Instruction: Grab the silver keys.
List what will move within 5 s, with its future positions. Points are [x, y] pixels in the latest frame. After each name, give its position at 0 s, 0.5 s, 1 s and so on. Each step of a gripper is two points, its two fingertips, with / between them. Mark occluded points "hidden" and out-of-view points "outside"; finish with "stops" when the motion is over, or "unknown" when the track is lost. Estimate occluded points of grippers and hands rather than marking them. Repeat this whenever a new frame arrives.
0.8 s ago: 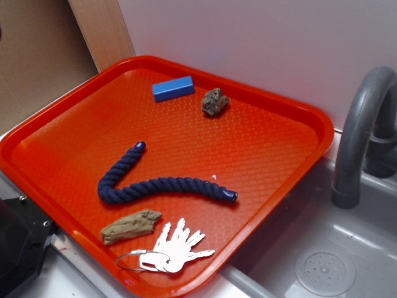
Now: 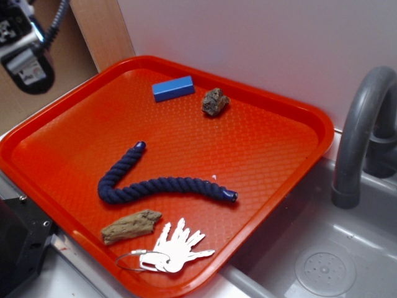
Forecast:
silver keys: [171, 250] [171, 250] [171, 250] [171, 250] [171, 250] [171, 250] [171, 250] [171, 250] [171, 250] [168, 249] [107, 217]
robot's right gripper: [41, 50]/[45, 72] [34, 83]/[15, 107] [32, 84]/[16, 109] [49, 154]/[34, 192] [77, 195]/[66, 237] [115, 233]/[101, 290] [136, 234]/[133, 292] [151, 238]/[149, 296] [154, 241]/[155, 277] [151, 245]/[151, 261] [117, 176]/[118, 188]

